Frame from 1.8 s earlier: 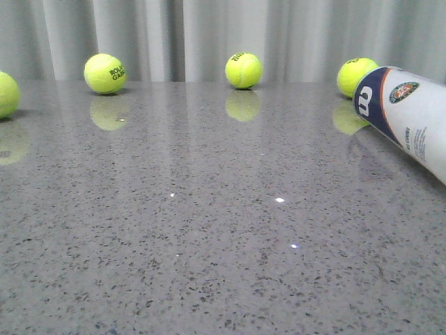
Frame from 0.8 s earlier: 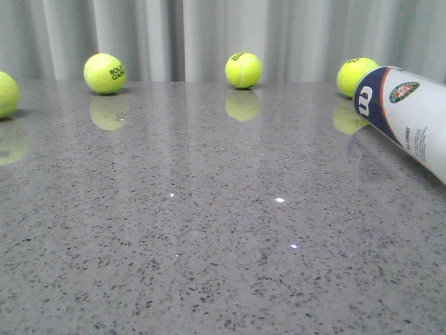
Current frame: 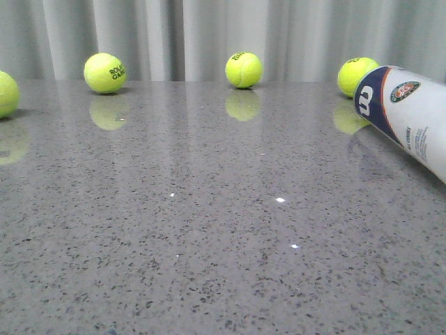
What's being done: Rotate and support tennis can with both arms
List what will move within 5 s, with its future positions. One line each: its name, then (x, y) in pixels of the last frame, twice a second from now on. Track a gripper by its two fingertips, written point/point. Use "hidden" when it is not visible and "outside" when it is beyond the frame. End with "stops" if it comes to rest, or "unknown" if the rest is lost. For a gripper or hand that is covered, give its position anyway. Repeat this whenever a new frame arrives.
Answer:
white and blue tennis ball can: (415, 120) (416, 120) (418, 120) (364, 75) (300, 61) (283, 120) (283, 124) (283, 123) stops
robot's right gripper: outside outside outside (390, 117)/(433, 120) (341, 122)/(341, 95) (319, 179)/(317, 150) (321, 188)/(317, 153) (319, 189)/(314, 152) (331, 125)/(334, 94) (382, 62)/(382, 62) outside

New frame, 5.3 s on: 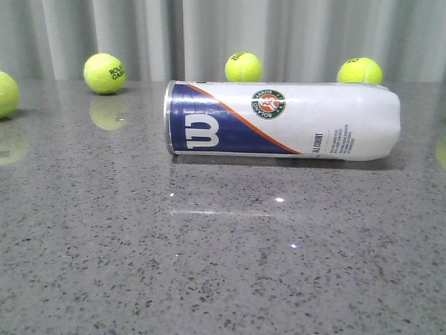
white and blue tennis ball can: (282, 121) (282, 123) (282, 122) (282, 121) (282, 121) (282, 121) (282, 121) (284, 120) (295, 111) (307, 102) (296, 69)
robot's left gripper: outside outside outside outside outside outside (37, 88)/(81, 60) (179, 105)/(214, 73) (246, 119)/(276, 82) (282, 89)/(292, 71) (296, 28)/(298, 25)

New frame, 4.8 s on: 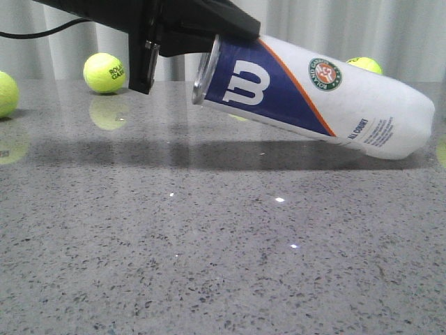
white and blue tennis ball can: (314, 96) (270, 28) (183, 3) (122, 8) (105, 31) (99, 50) (92, 42) (110, 41) (124, 43) stops
robot's left gripper: (297, 57)/(299, 53) outside outside outside outside outside outside outside outside outside outside

